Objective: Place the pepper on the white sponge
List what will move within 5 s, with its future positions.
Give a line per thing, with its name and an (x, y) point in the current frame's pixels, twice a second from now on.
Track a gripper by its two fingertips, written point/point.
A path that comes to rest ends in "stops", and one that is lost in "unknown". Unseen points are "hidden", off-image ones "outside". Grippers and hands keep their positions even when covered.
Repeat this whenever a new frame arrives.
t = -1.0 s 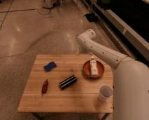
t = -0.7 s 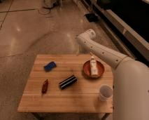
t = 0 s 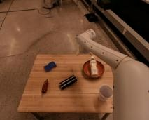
robot's right gripper: (89, 55)/(76, 55) (89, 55)/(76, 55) (89, 55)/(76, 55) (84, 53)/(71, 55) (72, 54)/(58, 56) (63, 59)/(50, 63) (63, 60)/(49, 63) (60, 63)/(46, 67) (52, 72)/(37, 77) (47, 79)/(32, 85) (45, 80)/(30, 86)

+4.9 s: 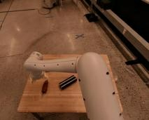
dark red pepper: (45, 87) (45, 87) (45, 87) (47, 82) (49, 76) (49, 69) (48, 64) (47, 62) (48, 64) stops
robot's right gripper: (45, 79)/(30, 85) (46, 83)/(31, 89) (46, 85)/(38, 88) (44, 82)/(44, 82) (45, 72)/(45, 73) (47, 67)/(46, 67) (45, 62)/(44, 63) (44, 60)/(43, 60) (48, 63)/(43, 64) (54, 62)/(41, 64) (51, 60)/(38, 62)

